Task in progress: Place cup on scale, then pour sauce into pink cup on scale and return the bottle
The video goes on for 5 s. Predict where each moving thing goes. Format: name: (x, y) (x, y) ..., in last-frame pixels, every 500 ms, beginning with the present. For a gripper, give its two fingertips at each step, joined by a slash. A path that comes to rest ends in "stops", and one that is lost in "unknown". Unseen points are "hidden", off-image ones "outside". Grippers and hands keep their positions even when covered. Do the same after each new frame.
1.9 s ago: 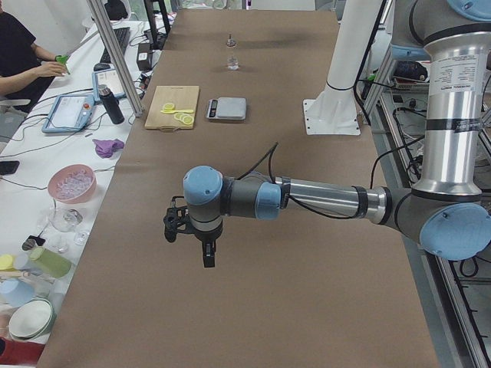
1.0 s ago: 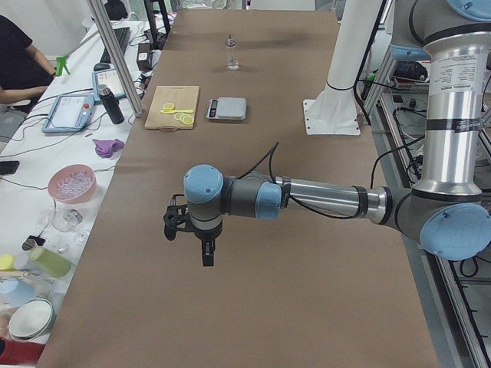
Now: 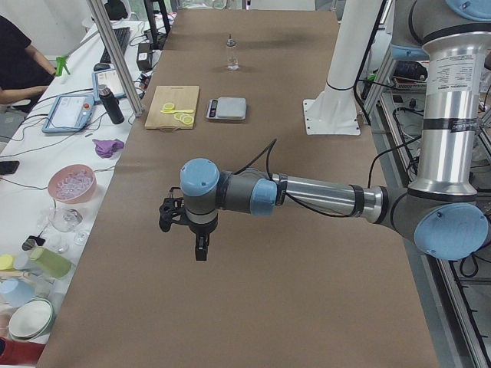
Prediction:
pink cup: hidden hidden (213, 182) (213, 182) (213, 182) (213, 182) (213, 181) (212, 173) (211, 165) (211, 138) (214, 109)
robot's left gripper: (203, 255)/(206, 228) (194, 243)/(197, 216) (190, 194)/(188, 173) (204, 188)/(201, 170) (211, 190)/(208, 174) (212, 192)/(211, 179) (215, 192)/(214, 181) (216, 188)/(216, 185) (215, 176)/(215, 176) (207, 138)/(207, 138) (225, 107)/(224, 106)

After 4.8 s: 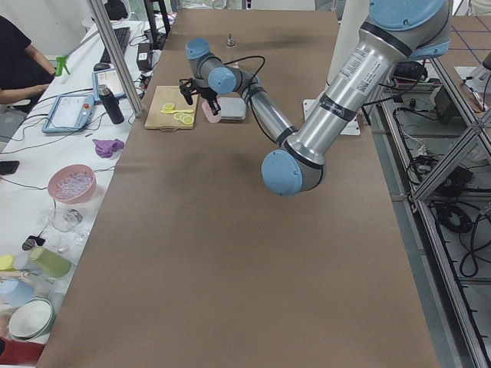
pink cup: (212, 111) (217, 107) (223, 103) (229, 99) stops
robot's left gripper: (216, 116)/(216, 116) (228, 98)/(228, 98) (227, 99)/(226, 99) (232, 101)/(232, 101) (233, 101)/(233, 101) (237, 98)/(231, 89) (234, 93)/(224, 79) (234, 98)/(224, 85) (233, 101)/(223, 88) stops
robot's right gripper: (250, 8)/(251, 4) (251, 9)/(251, 4) (250, 9)/(251, 4) (250, 9)/(250, 4) (250, 9)/(250, 4) (249, 8)/(249, 3) (247, 6)/(246, 1) (251, 15)/(249, 9) (251, 24)/(248, 18) (250, 39)/(247, 31) (251, 46)/(247, 39)

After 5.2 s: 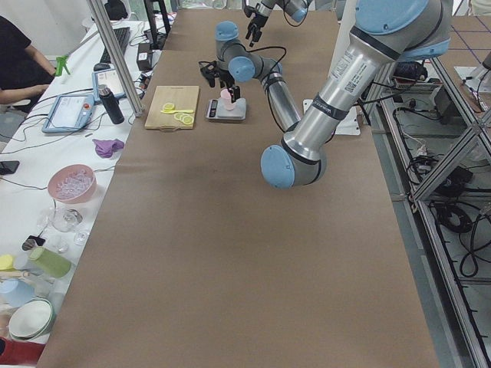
robot's right gripper: (249, 47)/(245, 40) (242, 50)/(240, 42) (240, 55)/(237, 47) (239, 60)/(235, 52) (233, 61)/(230, 53) (231, 61)/(228, 53) (231, 61)/(228, 53) (229, 59)/(227, 53) (225, 54)/(222, 49) (218, 52)/(215, 47) (212, 51)/(210, 46)

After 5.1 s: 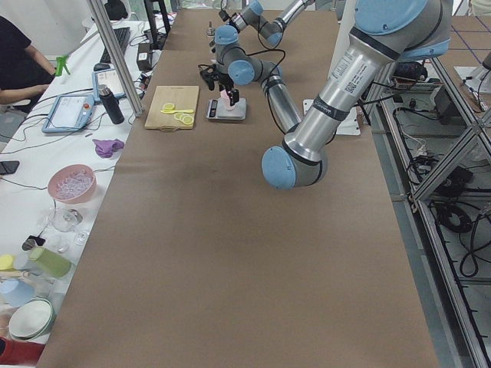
robot's left gripper: (232, 106)/(222, 92) (225, 112)/(217, 97) (222, 117)/(214, 102) (222, 120)/(214, 106) (222, 124)/(215, 109) (222, 125)/(215, 111) stops
robot's right gripper: (212, 52)/(210, 46) (214, 60)/(210, 51) (219, 64)/(215, 53) (224, 68)/(220, 57) (224, 73)/(220, 62) (221, 73)/(217, 62) (217, 75)/(213, 65) (216, 74)/(212, 64) (214, 72)/(210, 62) (215, 70)/(211, 61) (217, 69)/(213, 60)

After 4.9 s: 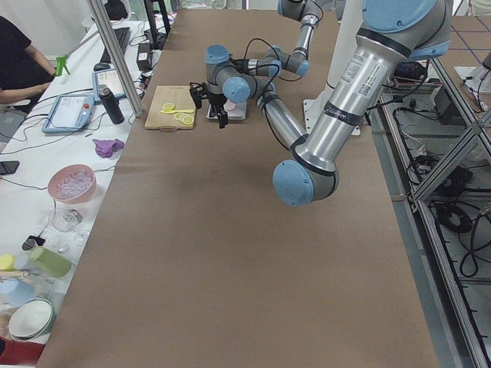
clear glass sauce bottle: hidden hidden hidden hidden hidden (219, 50) (223, 44) (226, 42) (227, 45) stops
robot's right gripper: (216, 69)/(213, 60) (217, 68)/(214, 60) (218, 73)/(214, 62) (217, 75)/(213, 63) (211, 68)/(208, 56) (212, 57)/(211, 48) (219, 51)/(218, 44) (224, 49)/(224, 43) (226, 52)/(226, 46) stops

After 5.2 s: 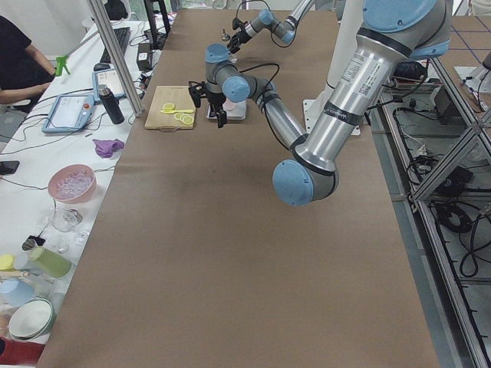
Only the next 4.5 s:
robot's left gripper: (221, 128)/(214, 113) (221, 128)/(214, 113) (221, 128)/(214, 114) (221, 129)/(214, 114) (221, 129)/(214, 115) (221, 129)/(214, 115) (221, 129)/(214, 114) (220, 127)/(213, 112) (199, 139)/(194, 124) (170, 176)/(177, 158)
robot's right gripper: (226, 54)/(227, 48) (227, 55)/(228, 47) (228, 54)/(229, 46) (234, 52)/(234, 44) (243, 49)/(243, 42) (253, 38)/(252, 32) (248, 19)/(247, 15) (236, 3)/outside (235, 4)/outside (242, 10)/(242, 2)

